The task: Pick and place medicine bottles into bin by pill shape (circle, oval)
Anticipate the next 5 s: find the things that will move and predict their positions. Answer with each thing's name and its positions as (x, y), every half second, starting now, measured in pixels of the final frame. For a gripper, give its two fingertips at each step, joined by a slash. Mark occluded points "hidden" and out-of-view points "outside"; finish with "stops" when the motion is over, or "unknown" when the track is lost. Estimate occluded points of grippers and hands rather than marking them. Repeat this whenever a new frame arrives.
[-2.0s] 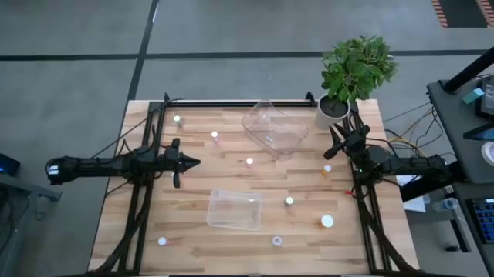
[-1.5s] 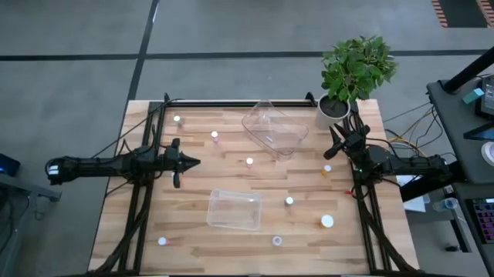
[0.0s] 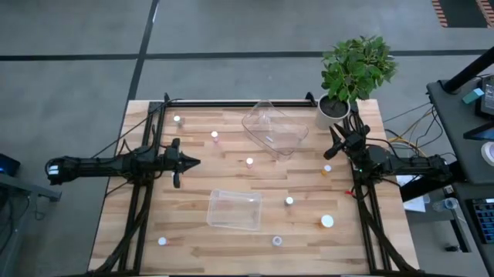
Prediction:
robot's left gripper: (201, 163)/(201, 163) (201, 163)/(201, 163) (200, 162)/(200, 162) (201, 161)/(201, 161) (183, 143)/(183, 143) (183, 142)/(183, 142) (186, 142)/(186, 142) (183, 136)/(183, 136) stops
robot's right gripper: (330, 127)/(333, 125) (330, 127)/(333, 125) (330, 127)/(333, 124) (330, 127)/(331, 126) (327, 128)/(328, 128) (320, 139)/(320, 137) (322, 134)/(322, 132) (307, 141)/(308, 138) (296, 171)/(298, 169) (297, 200)/(297, 195) (293, 204)/(293, 201)

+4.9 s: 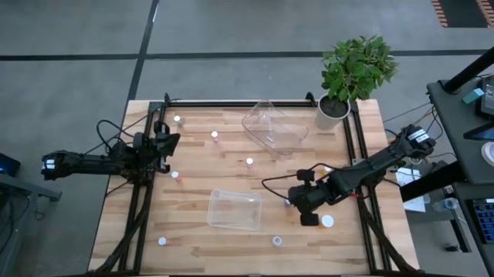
robot's right gripper: (293, 204)/(293, 201) (290, 205)/(289, 193) (287, 208)/(286, 196) (287, 206)/(286, 199) (282, 198)/(282, 192) (252, 143)/(255, 137) (253, 115)/(255, 110) (257, 121)/(260, 116) (255, 125)/(257, 121) stops

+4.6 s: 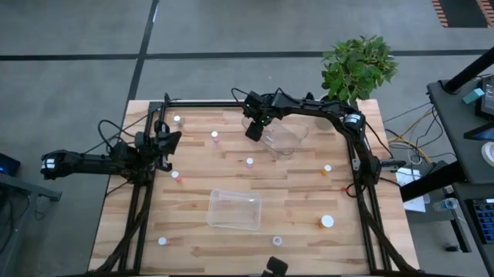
robot's left gripper: (186, 135)/(186, 135) (185, 135)/(185, 135) (186, 135)/(186, 135) (191, 135)/(191, 135) (213, 144)/(213, 144) (232, 155)/(232, 155) (199, 175)/(199, 175) (179, 174)/(179, 174) (172, 174)/(177, 177) stops
robot's right gripper: (253, 125)/(257, 119) (255, 126)/(259, 119) (261, 144)/(264, 137) (280, 169)/(281, 162) (294, 167)/(294, 161) (304, 166)/(304, 160) stops

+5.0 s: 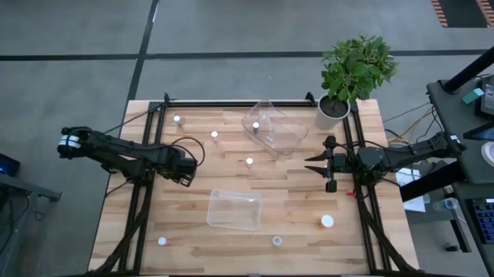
robot's left gripper: (173, 174)/(177, 176) (184, 172)/(188, 174) (206, 171)/(209, 174) (227, 194)/(228, 199) (229, 199)/(229, 204) (223, 197)/(223, 202) (222, 200)/(223, 205) (221, 198)/(222, 206) (220, 195)/(221, 203) (231, 176)/(232, 184) (236, 170)/(237, 179)

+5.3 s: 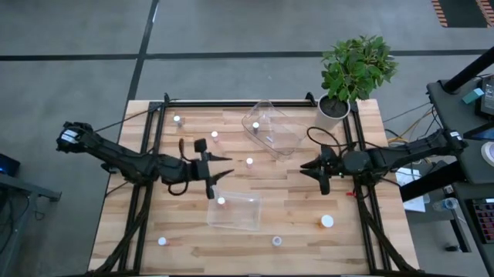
robot's left gripper: (232, 158)/(234, 167) (228, 151)/(230, 160) (228, 152)/(231, 160) (228, 152)/(231, 160) (228, 152)/(231, 160) (228, 152)/(231, 160) (224, 153)/(226, 162) (214, 151)/(216, 160) stops
robot's right gripper: (301, 170)/(301, 166) (317, 168)/(320, 166) (328, 168)/(333, 166) (321, 169)/(331, 165) (320, 172)/(330, 168) (321, 171)/(328, 168) (319, 171)/(323, 169) (301, 170)/(305, 167) (270, 178)/(272, 173) (249, 196)/(249, 190) (243, 208)/(242, 202)

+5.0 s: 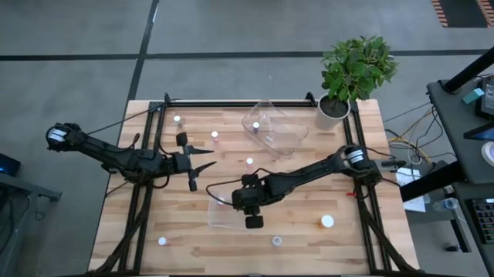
robot's left gripper: (214, 151)/(216, 160) (214, 151)/(216, 160) (214, 151)/(216, 160) (214, 151)/(216, 160) (214, 151)/(216, 160) (214, 151)/(216, 160) (223, 160)/(225, 167) (218, 190)/(222, 194) (178, 232)/(185, 236) (159, 237)/(170, 241) (156, 242)/(167, 246)
robot's right gripper: (243, 208)/(242, 202) (243, 209)/(242, 203) (243, 209)/(242, 199) (244, 205)/(243, 193) (259, 192)/(259, 181) (269, 188)/(269, 177) (281, 182)/(280, 171) (288, 179)/(287, 167) stops

